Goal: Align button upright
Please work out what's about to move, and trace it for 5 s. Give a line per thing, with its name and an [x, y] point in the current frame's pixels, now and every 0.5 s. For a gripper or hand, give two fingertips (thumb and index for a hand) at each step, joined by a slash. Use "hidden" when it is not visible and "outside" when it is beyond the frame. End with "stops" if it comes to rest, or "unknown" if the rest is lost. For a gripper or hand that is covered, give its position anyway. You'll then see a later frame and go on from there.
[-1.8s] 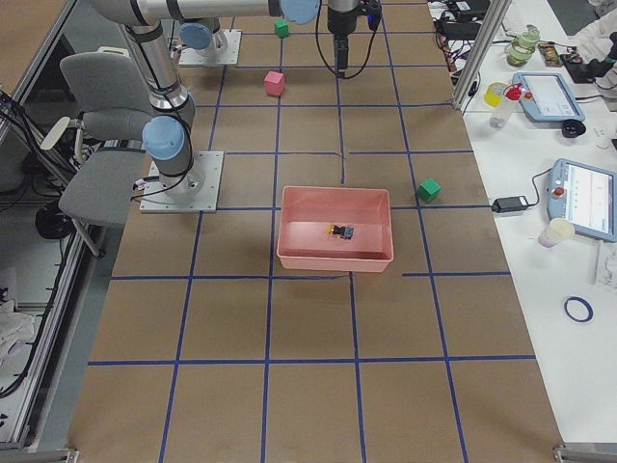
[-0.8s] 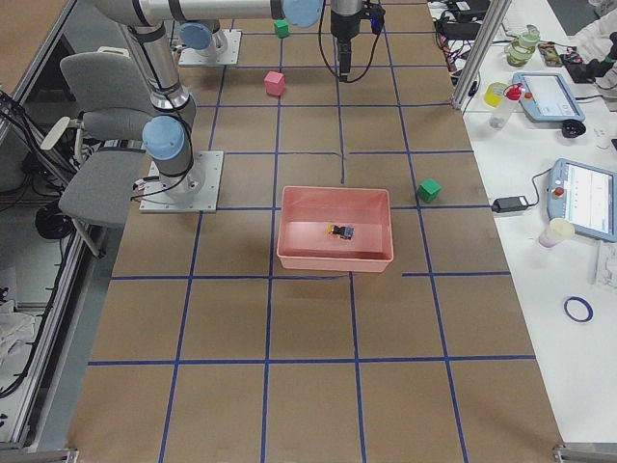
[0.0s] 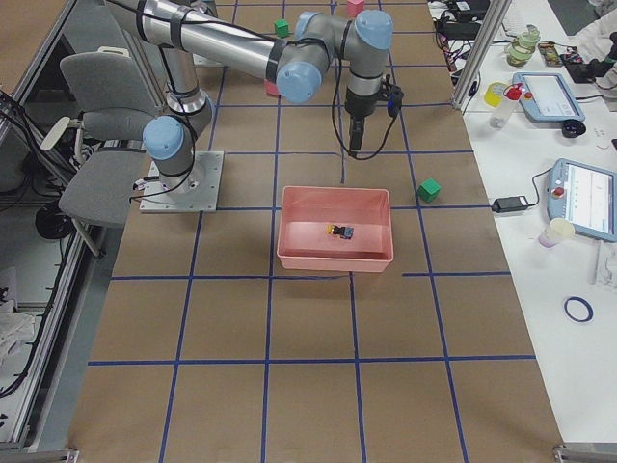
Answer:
robot's right gripper: [353, 134]/[352, 155] [351, 189]/[349, 212] [347, 205]/[346, 229] [348, 207]/[347, 231] [349, 212]/[349, 236] [351, 217]/[351, 241] [350, 219]/[350, 242] [348, 220]/[348, 243] [344, 220]/[345, 242] [345, 223]/[346, 241] [348, 228]/[349, 238]

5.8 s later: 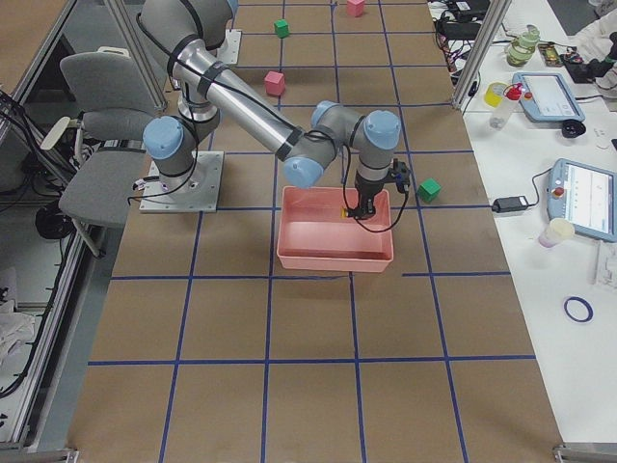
black push button with yellow cap: [356, 213] [359, 167] [362, 120] [349, 91] [339, 90] [334, 95] [333, 96] stops
person's hand: outside outside [570, 48]/[562, 44] [563, 49]/[554, 41] [560, 43]/[549, 35] [556, 38]/[546, 29] [557, 42]/[547, 32] [561, 54]/[553, 46] [564, 45]/[555, 39] [565, 40]/[556, 35] outside
robot's right gripper: [361, 208]/[363, 219] [372, 160]/[375, 170] [370, 109]/[371, 117] [356, 86]/[356, 93] [345, 88]/[346, 94] [340, 93]/[340, 100] [338, 95]/[339, 102] [337, 97]/[338, 104] [337, 95]/[338, 105] [347, 81]/[350, 98] [341, 74]/[345, 92]

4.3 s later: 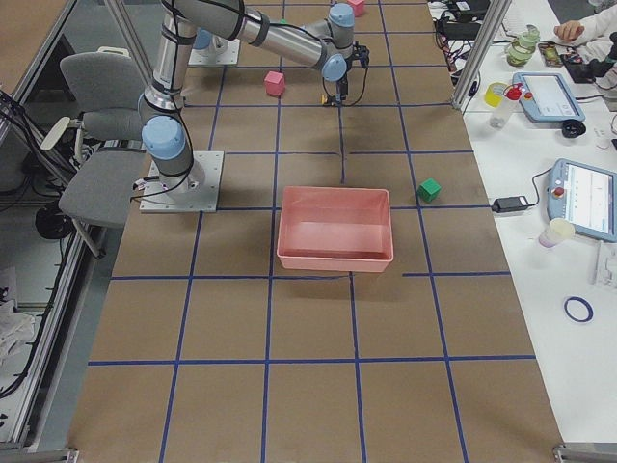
black push button with yellow cap: [332, 100] [332, 100] [332, 100] [332, 100] [332, 100] [332, 100] [332, 100] [332, 100] [339, 92] [347, 82] [343, 83]
robot's left gripper: outside outside outside [330, 20]/[331, 33] [328, 54]/[329, 67] [329, 76]/[331, 87] [327, 91]/[329, 103] [326, 95]/[326, 108] [330, 96]/[329, 102] [343, 80]/[344, 86] [340, 77]/[344, 83]
robot's right gripper: [342, 84]/[344, 100] [347, 80]/[352, 98] [333, 62]/[337, 80] [345, 55]/[350, 73] [350, 57]/[355, 75] stops

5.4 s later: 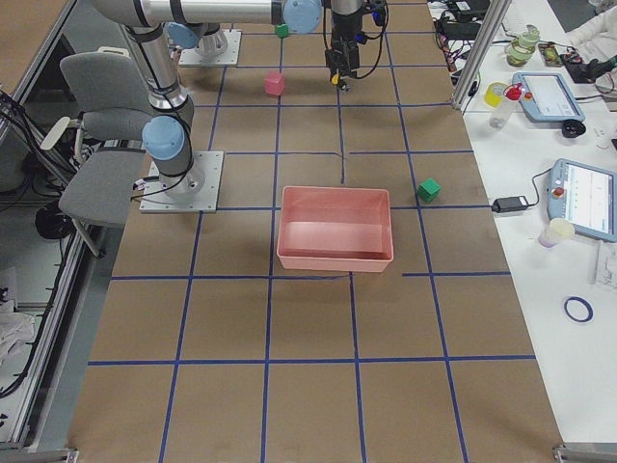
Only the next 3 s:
black push button with yellow cap: [339, 83] [339, 88] [339, 93] stops
robot's left gripper: [334, 83]/[341, 86] [335, 88]/[344, 91] [334, 94]/[344, 96] [335, 87]/[351, 91] [341, 50]/[359, 54] [334, 1]/[345, 9] outside

